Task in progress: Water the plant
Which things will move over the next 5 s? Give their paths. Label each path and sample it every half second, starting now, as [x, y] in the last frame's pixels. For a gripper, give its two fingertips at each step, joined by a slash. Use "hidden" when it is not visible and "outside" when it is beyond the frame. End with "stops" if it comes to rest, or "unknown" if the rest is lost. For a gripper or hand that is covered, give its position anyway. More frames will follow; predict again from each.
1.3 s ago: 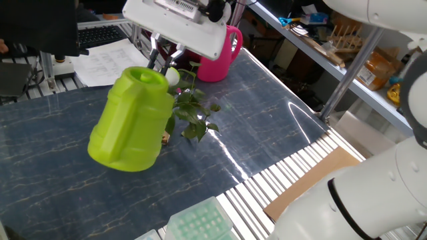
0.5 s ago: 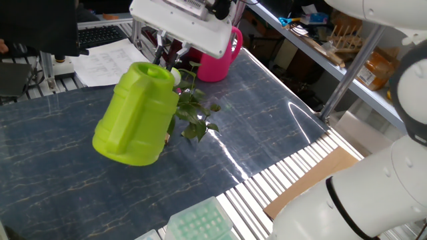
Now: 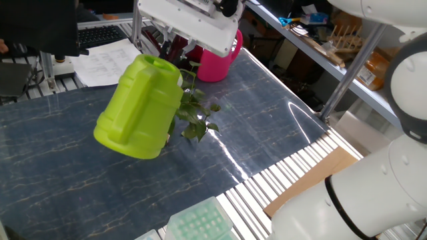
green watering can: [139, 107] [139, 107] [139, 108] [138, 108] [139, 111] [140, 114] [141, 117] [130, 126] [122, 134] [118, 139] [116, 143]
gripper: [166, 73]/[159, 69] [170, 70]/[163, 66] [169, 70]/[162, 66] [166, 72]/[158, 69] [166, 73]/[159, 69] [166, 73]/[159, 70] [162, 75]/[155, 71] [147, 84]/[140, 80] [138, 93]/[130, 90] [130, 101]/[122, 99] [126, 105]/[118, 103]

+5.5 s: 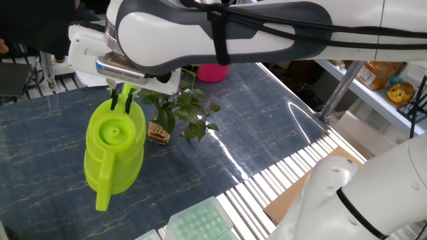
green watering can: [115, 147] [116, 148] [117, 149] [115, 151] [101, 162] [92, 173] [88, 178] [87, 180] [87, 183] [91, 181] [95, 177]
gripper: [125, 108]/[117, 106] [125, 109]/[117, 107] [125, 109]/[118, 108] [125, 109]/[117, 109] [109, 118]/[101, 118] [99, 131]/[91, 131] [92, 140]/[84, 141] [90, 145]/[82, 145] stops

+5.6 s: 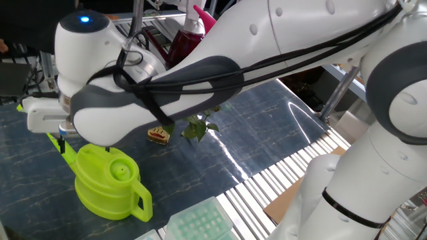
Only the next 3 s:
gripper: [105, 146]/[66, 149] [109, 134]/[68, 135] [122, 121]/[81, 123] [134, 112]/[94, 114] [151, 95]/[114, 99] [163, 81]/[131, 86] [171, 71]/[141, 77]

